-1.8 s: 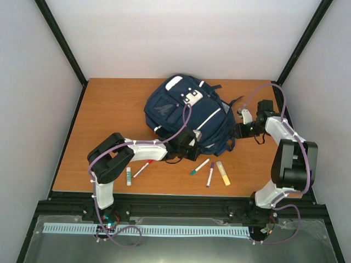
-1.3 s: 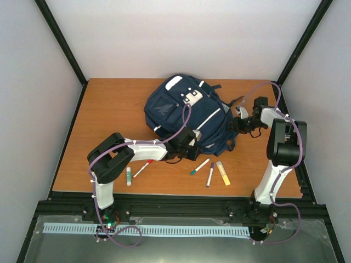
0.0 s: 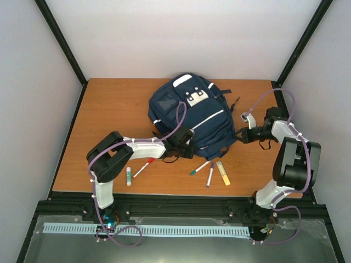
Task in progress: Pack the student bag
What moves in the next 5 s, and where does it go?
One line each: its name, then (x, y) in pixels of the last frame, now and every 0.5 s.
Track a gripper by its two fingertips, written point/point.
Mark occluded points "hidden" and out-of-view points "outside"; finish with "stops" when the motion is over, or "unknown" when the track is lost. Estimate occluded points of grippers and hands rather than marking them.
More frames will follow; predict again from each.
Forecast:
navy blue backpack: (194, 115) (195, 114) (192, 112) (188, 109) (186, 108) stops
left gripper: (194, 148)/(192, 152) (194, 145)/(192, 149) (196, 146)/(194, 151) (198, 150)/(196, 154) (197, 147)/(194, 155) (188, 138)/(186, 143) (182, 133)/(181, 136) (184, 133)/(183, 136) (188, 131)/(187, 135) stops
right gripper: (235, 133)/(235, 136) (236, 133)/(237, 136) (226, 129)/(227, 132) (212, 123)/(215, 127) (207, 127)/(210, 132) (199, 141)/(202, 144) (193, 147)/(196, 151) (191, 142)/(194, 146) (196, 139)/(199, 144) (199, 140)/(202, 143) (199, 140)/(202, 143)

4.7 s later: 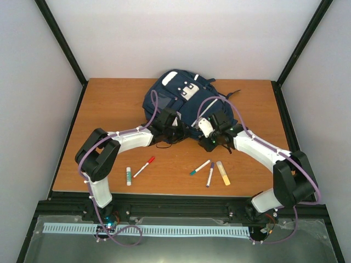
navy blue backpack: (188, 106) (188, 106) (188, 106) (188, 106) (188, 106) (188, 106) (188, 106) (187, 107) (185, 112) (183, 116) (179, 117)
white marker with green cap: (200, 167) (200, 167) (200, 167) (200, 167) (200, 167) (200, 167) (200, 167) (200, 167) (200, 167) (199, 168) (190, 171)
left gripper: (190, 130)/(189, 134) (190, 130)/(190, 134) (190, 130)/(190, 134) (190, 131)/(190, 134) (190, 131)/(190, 135) (190, 132)/(190, 135) (190, 132)/(190, 135) (188, 134)/(187, 137) (178, 140)/(177, 143) (169, 143)/(168, 145) (157, 132)/(157, 135)
right gripper: (199, 141)/(201, 144) (200, 139)/(203, 143) (201, 139)/(204, 142) (201, 141)/(204, 144) (199, 142)/(201, 145) (200, 138)/(202, 141) (202, 139)/(204, 142) (204, 140)/(206, 142) (214, 137)/(216, 140) (219, 136)/(221, 138) (205, 142)/(207, 145)

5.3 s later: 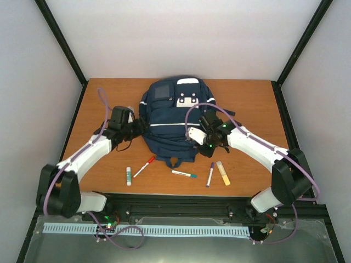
navy blue backpack: (177, 118) (175, 119) (175, 119) (175, 119) (174, 119) (174, 119) (174, 119) (175, 119) (175, 119) (182, 118) (194, 118)
left gripper: (149, 125)/(149, 128) (157, 133)/(157, 138) (169, 140)/(168, 144) (168, 142)/(167, 146) (167, 142)/(166, 145) (167, 142)/(165, 145) (166, 139)/(166, 143) (160, 136)/(160, 146) (151, 135)/(152, 147) (153, 133)/(154, 141) (164, 133)/(164, 138)
right gripper: (196, 147)/(198, 150) (184, 148)/(186, 150) (181, 149)/(183, 152) (185, 148)/(187, 151) (199, 139)/(201, 142) (207, 130)/(209, 133) (209, 125)/(211, 129) (209, 114)/(212, 119) (209, 102)/(211, 107) (219, 103)/(221, 107) (234, 114)/(235, 117)

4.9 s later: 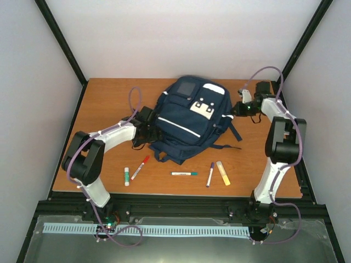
navy blue backpack: (191, 118) (197, 118) (201, 118) stops
white marker with green cap: (184, 174) (184, 174) (184, 174) (184, 174) (184, 174) (184, 173) (184, 173) (184, 172) (185, 162) (175, 157) (164, 152)
left gripper: (161, 133)/(161, 138) (170, 139)/(167, 146) (178, 148)/(172, 155) (184, 159)/(177, 167) (186, 169)/(179, 177) (185, 170)/(181, 177) (184, 171)/(183, 176) (183, 171)/(184, 174) (182, 165)/(184, 167) (172, 158)/(175, 160) (163, 152)/(165, 154)
right gripper: (231, 110)/(232, 113) (232, 117)/(234, 122) (230, 122)/(233, 129) (229, 125)/(233, 135) (230, 125)/(234, 136) (229, 128)/(233, 137) (228, 129)/(232, 138) (228, 128)/(232, 137) (225, 119)/(229, 129) (199, 124)/(205, 131) (177, 131)/(185, 136)

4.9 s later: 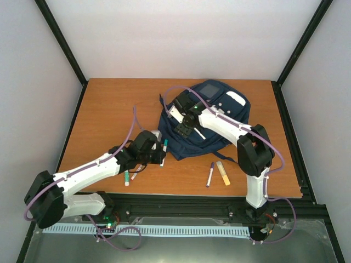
white marker with green cap: (164, 153) (164, 149) (169, 141) (185, 122) (195, 117) (198, 111) hidden hidden hidden (206, 113) (206, 113)
left gripper: (163, 153)/(166, 154) (163, 149)/(166, 151) (168, 142)/(171, 143) (184, 123)/(186, 124) (194, 117)/(196, 118) (198, 109)/(200, 112) (196, 108)/(197, 113) (195, 128)/(194, 136) (208, 162)/(202, 171) (215, 173)/(209, 181) (212, 175)/(209, 179)
right gripper: (177, 131)/(185, 136) (184, 125)/(189, 129) (196, 117)/(198, 119) (200, 112)/(203, 114) (201, 110)/(203, 112) (202, 108)/(204, 111) (203, 108)/(205, 111) (204, 109)/(207, 112) (208, 110)/(210, 112) (211, 109)/(213, 112) (211, 109)/(213, 112)

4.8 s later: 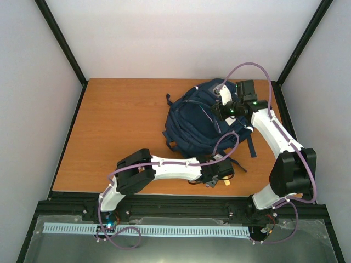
white marker with purple cap: (210, 175) (211, 175) (199, 177) (187, 180) (180, 181) (185, 159) (191, 137) (200, 123) (210, 116) stops
left gripper: (213, 174)/(207, 180) (210, 176)/(213, 178) (198, 177)/(201, 179) (185, 179)/(188, 181) (179, 180)/(181, 183) (184, 160)/(186, 161) (190, 139)/(193, 140) (200, 124)/(202, 125) (209, 117)/(211, 119) (205, 122)/(206, 127) (201, 128)/(202, 136)

